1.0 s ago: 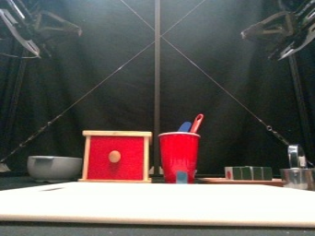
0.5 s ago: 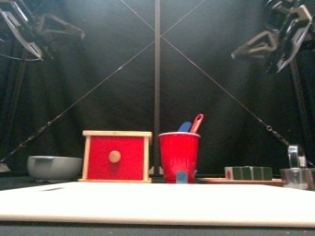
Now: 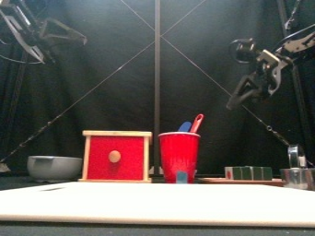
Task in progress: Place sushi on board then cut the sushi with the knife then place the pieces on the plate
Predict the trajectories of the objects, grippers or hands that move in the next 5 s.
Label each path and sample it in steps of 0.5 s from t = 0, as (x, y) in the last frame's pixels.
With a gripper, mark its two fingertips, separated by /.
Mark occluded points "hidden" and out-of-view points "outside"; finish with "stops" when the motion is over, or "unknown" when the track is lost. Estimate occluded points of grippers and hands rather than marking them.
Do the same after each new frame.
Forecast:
green toy sushi roll: (249, 173) (249, 173) (249, 173) (249, 173) (249, 173) (249, 173) (249, 168) (243, 142) (229, 116) (222, 115) (218, 119)
robot's right gripper: (230, 102)/(230, 102) (238, 130)/(238, 130) (240, 142)/(239, 142) (245, 154)/(241, 153) (250, 158)/(244, 159) (251, 169)/(245, 169) (254, 166)/(250, 167) (243, 132)/(241, 139) (229, 100)/(230, 115) (216, 96)/(223, 115) (215, 103)/(226, 122)

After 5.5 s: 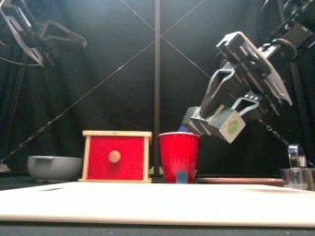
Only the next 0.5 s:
green toy sushi roll: (214, 124) (196, 132)
robot's right gripper: (205, 102)/(223, 122) (182, 111)/(208, 131)

